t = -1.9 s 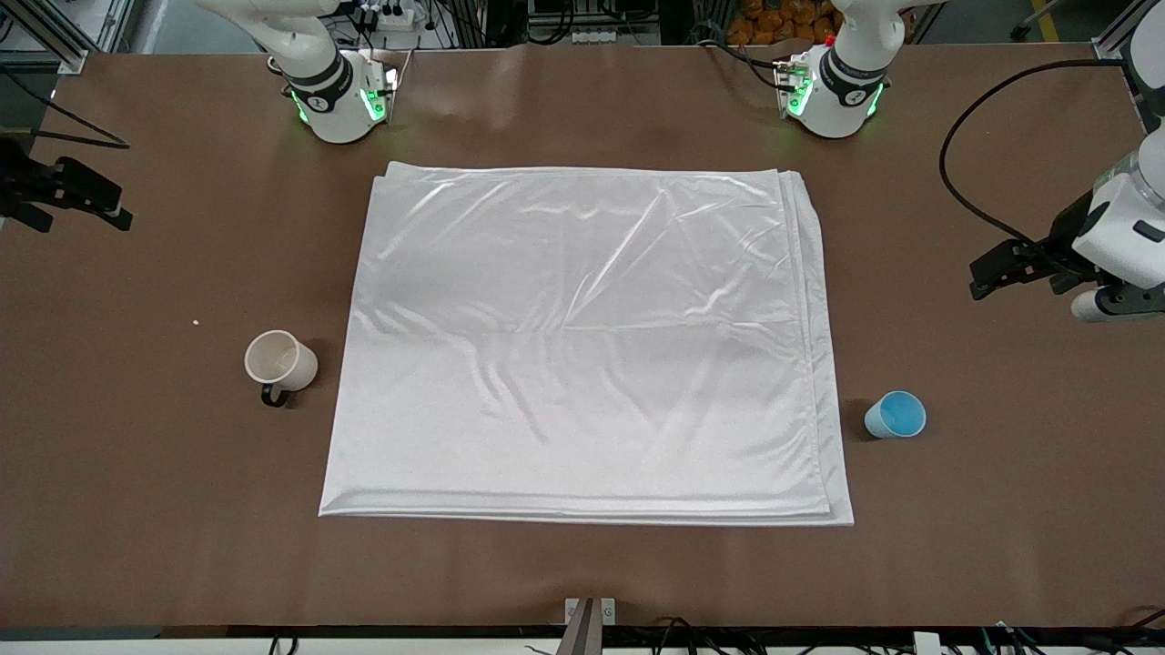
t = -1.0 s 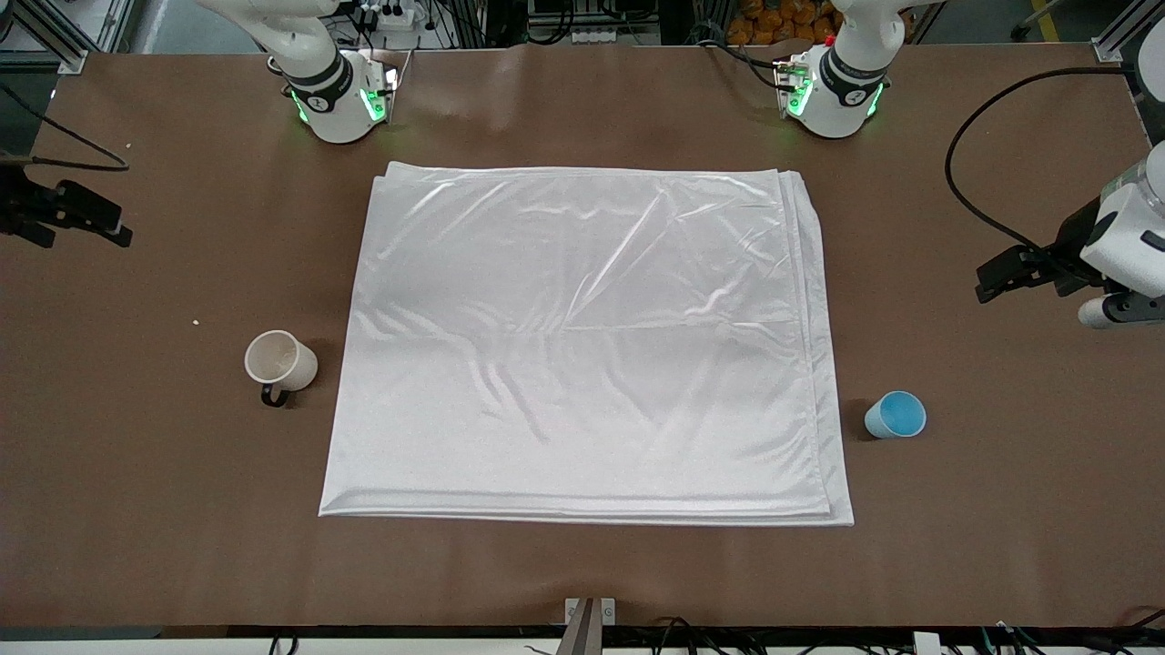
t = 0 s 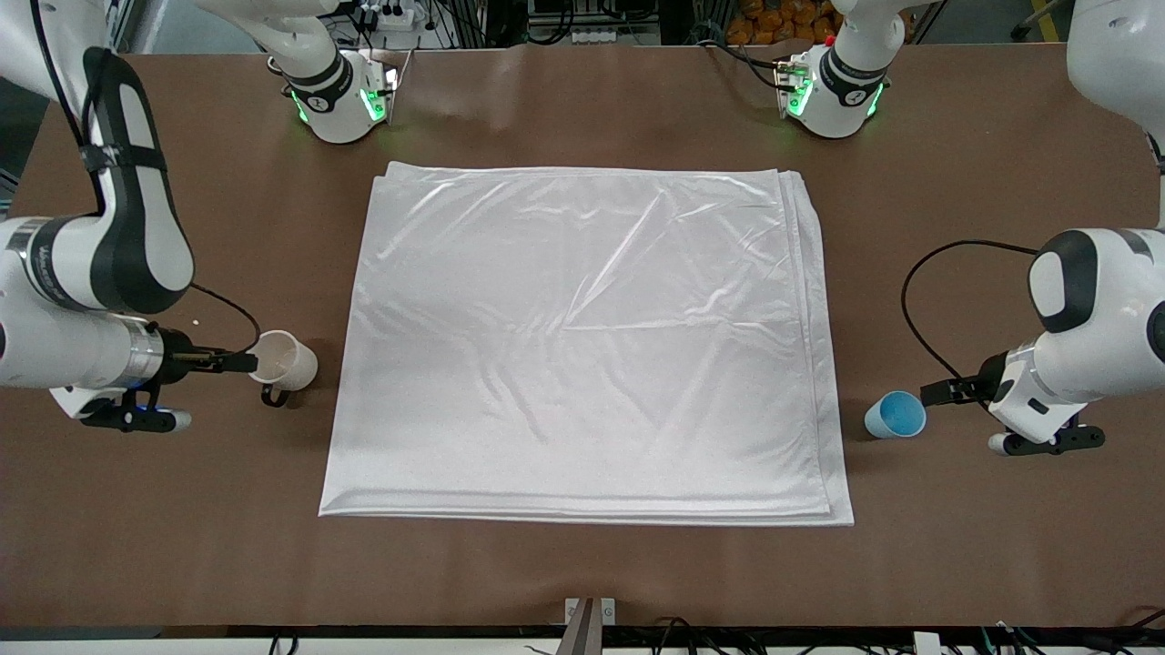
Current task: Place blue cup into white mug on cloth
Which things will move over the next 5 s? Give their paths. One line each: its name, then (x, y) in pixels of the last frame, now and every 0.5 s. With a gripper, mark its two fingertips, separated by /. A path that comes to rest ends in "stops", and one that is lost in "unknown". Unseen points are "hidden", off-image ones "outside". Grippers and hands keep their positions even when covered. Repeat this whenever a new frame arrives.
white mug with black handle: (280, 364) (280, 364) (280, 364) (284, 355) (288, 354) (318, 349) (382, 356) (450, 352) (516, 344) (544, 342) (544, 344)
blue cup: (896, 415) (896, 415) (896, 415) (896, 415) (894, 419) (901, 422) (904, 411) (888, 397) (866, 384) (829, 369) (779, 352)
robot's left gripper: (926, 401)/(981, 394) (906, 417)/(955, 410) (899, 421)/(948, 415) (899, 421)/(928, 418) (909, 421)/(911, 421) (915, 426)/(917, 425) (925, 414)/(927, 414) (909, 401)/(911, 401) (890, 392)/(892, 392) (848, 375)/(850, 375) (799, 357)/(801, 357)
robot's right gripper: (199, 359)/(253, 363) (220, 413)/(270, 418) (240, 398)/(287, 404) (259, 375)/(287, 377) (275, 378)/(284, 379) (305, 376)/(313, 376) (362, 381)/(371, 384) (448, 373)/(457, 378) (506, 361)/(514, 367) (519, 361)/(532, 372) (455, 373)/(495, 399)

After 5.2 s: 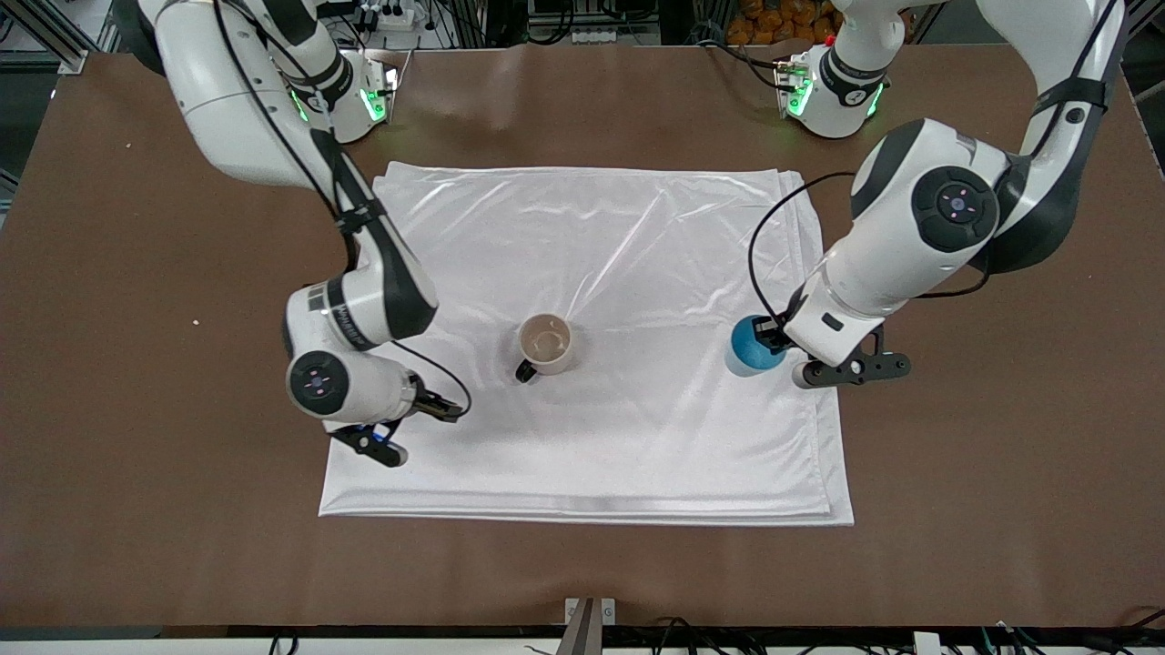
blue cup: (757, 344) (679, 315) (612, 307) (572, 302) (556, 315) (548, 323) (545, 327) (544, 333) stops
robot's left gripper: (773, 348)/(775, 348) (697, 315)/(699, 314) (632, 306)/(634, 305) (591, 303)/(593, 303) (576, 314)/(578, 314) (570, 320)/(572, 319) (564, 324)/(566, 324) (560, 325)/(566, 324) (539, 328)/(580, 323) (563, 324)/(621, 314) (700, 299)/(770, 289)
robot's right gripper: (408, 385)/(451, 407) (299, 378)/(347, 389) (271, 361)/(318, 369) (255, 323)/(305, 331) (239, 299)/(292, 305) (167, 257)/(230, 264) (104, 238)/(173, 243) (77, 245)/(147, 249) (97, 265)/(166, 267) stops

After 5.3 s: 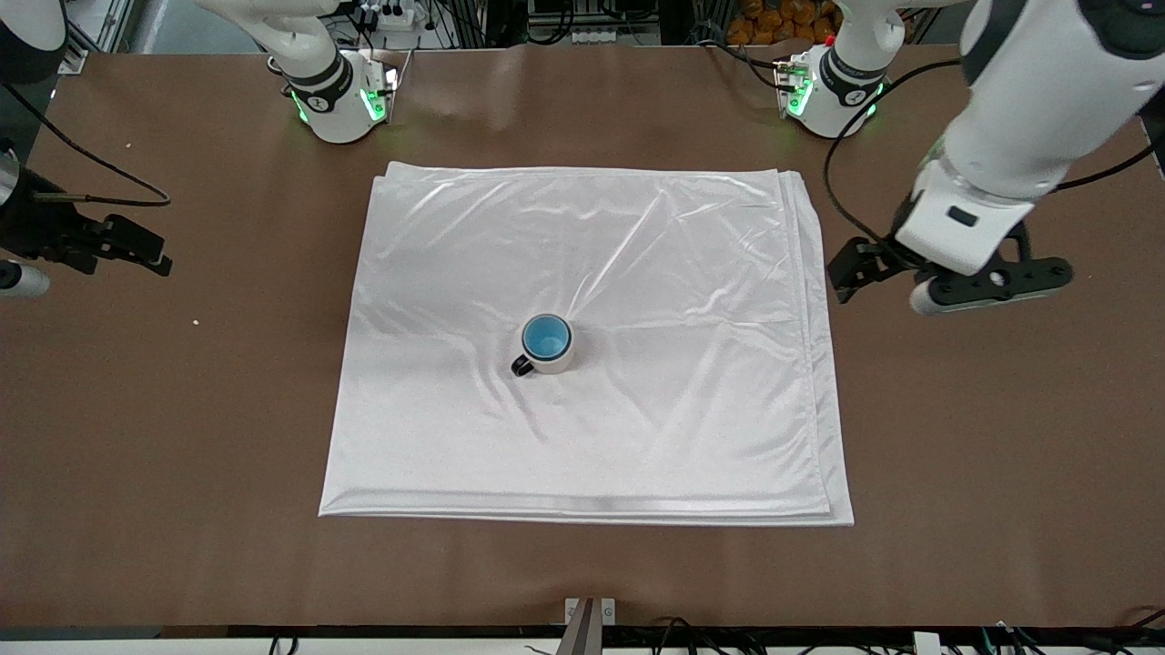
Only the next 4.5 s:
robot's left gripper: (842, 297)/(914, 285) (918, 296)/(981, 279) (955, 300)/(1025, 290) (981, 310)/(1054, 305) (1007, 302)/(1084, 298) (1024, 295)/(1102, 291) (1019, 295)/(1097, 291) (1012, 295)/(1090, 292) stops

